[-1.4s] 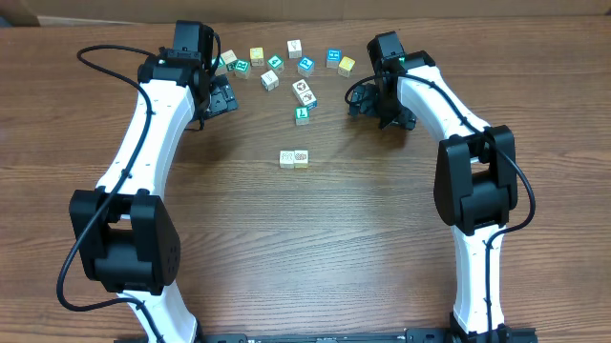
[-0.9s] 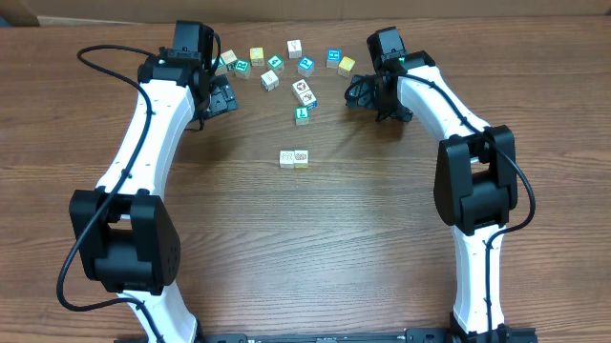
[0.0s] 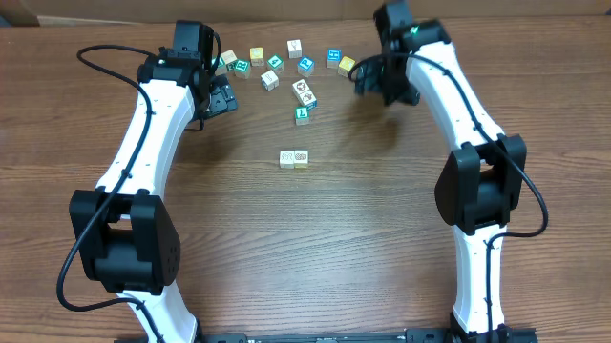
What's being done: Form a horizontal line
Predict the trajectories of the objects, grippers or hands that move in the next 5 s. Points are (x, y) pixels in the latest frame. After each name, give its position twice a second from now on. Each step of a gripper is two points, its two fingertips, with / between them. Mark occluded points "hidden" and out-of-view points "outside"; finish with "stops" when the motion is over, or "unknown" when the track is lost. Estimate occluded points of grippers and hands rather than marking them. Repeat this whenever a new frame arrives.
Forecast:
green letter block: (302, 115) (302, 115) (302, 115) (302, 115) (302, 115) (302, 115) (302, 115) (302, 115) (302, 115) (302, 115) (289, 111)
robot's right gripper: (360, 87)/(399, 94) (348, 49)/(391, 54) (314, 70)/(346, 67) (313, 95)/(331, 91) (302, 89)/(320, 84) (296, 95)/(315, 89) (298, 96)/(317, 91) (321, 86)/(322, 86) (316, 116)/(316, 116) (316, 122)/(316, 122) (297, 113)/(300, 112)

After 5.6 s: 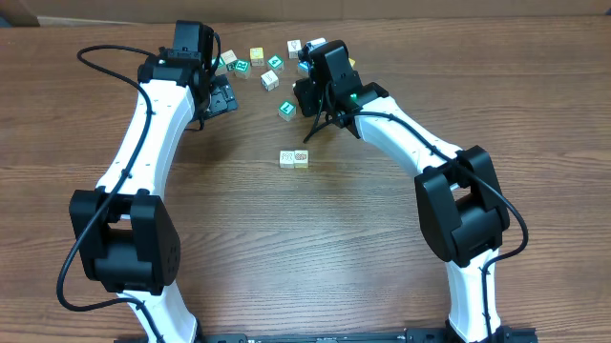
white and blue picture block: hidden hidden hidden hidden hidden (336, 147) (332, 156) (330, 159) (332, 160) (330, 160) (327, 158)
robot's right gripper: (299, 91)/(314, 86) (300, 102)/(315, 95) (303, 101)/(314, 95) (309, 102)/(315, 99) (334, 121)/(341, 120) (336, 144)/(343, 144) (327, 150)/(334, 150) (327, 154)/(336, 154) (324, 155)/(342, 155) (327, 156)/(338, 156) (320, 154)/(335, 155)

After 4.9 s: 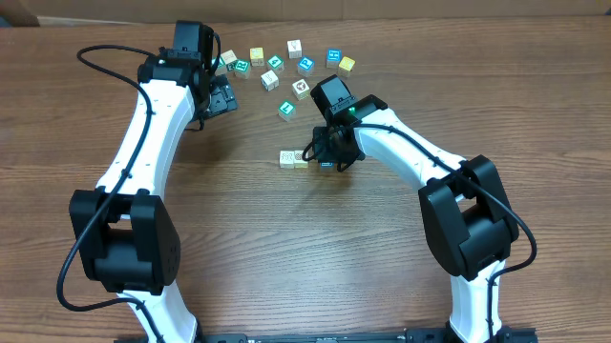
robot's right gripper: (323, 155)/(334, 155) (321, 141)/(338, 142) (357, 148)/(357, 148) (345, 150)/(345, 150) (341, 150)/(341, 150) (335, 154)/(335, 154) (340, 154)/(340, 154) (343, 152)/(343, 152) (339, 151)/(339, 151) (339, 152)/(339, 152) (335, 156)/(335, 156)

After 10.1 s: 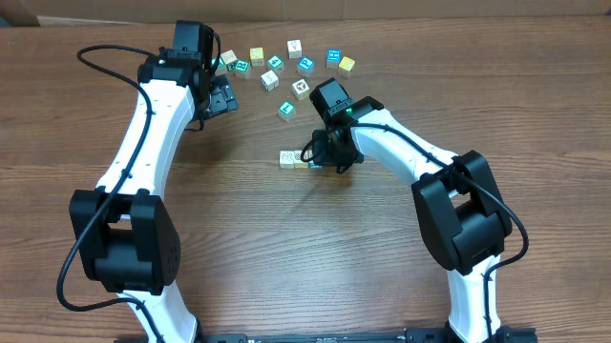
robot's right gripper: (328, 159)/(328, 159) (327, 159)/(327, 159) (331, 161)/(331, 161) (351, 156)/(351, 156) (343, 80)/(353, 81) (322, 43)/(346, 39) (336, 56)/(361, 56) (338, 70)/(359, 73) (354, 73)/(373, 76) (355, 62)/(376, 66) (347, 53)/(368, 53)

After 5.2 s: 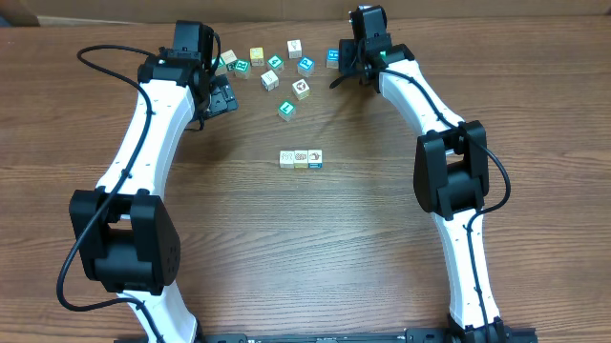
robot's right gripper: (345, 53)/(366, 52) (345, 55)/(365, 53) (341, 58)/(362, 55) (334, 56)/(356, 52) (341, 46)/(364, 43) (341, 41)/(362, 38) (347, 48)/(368, 46) (356, 70)/(377, 68) (359, 50)/(383, 46) (353, 67)/(375, 55) (358, 70)/(369, 66)

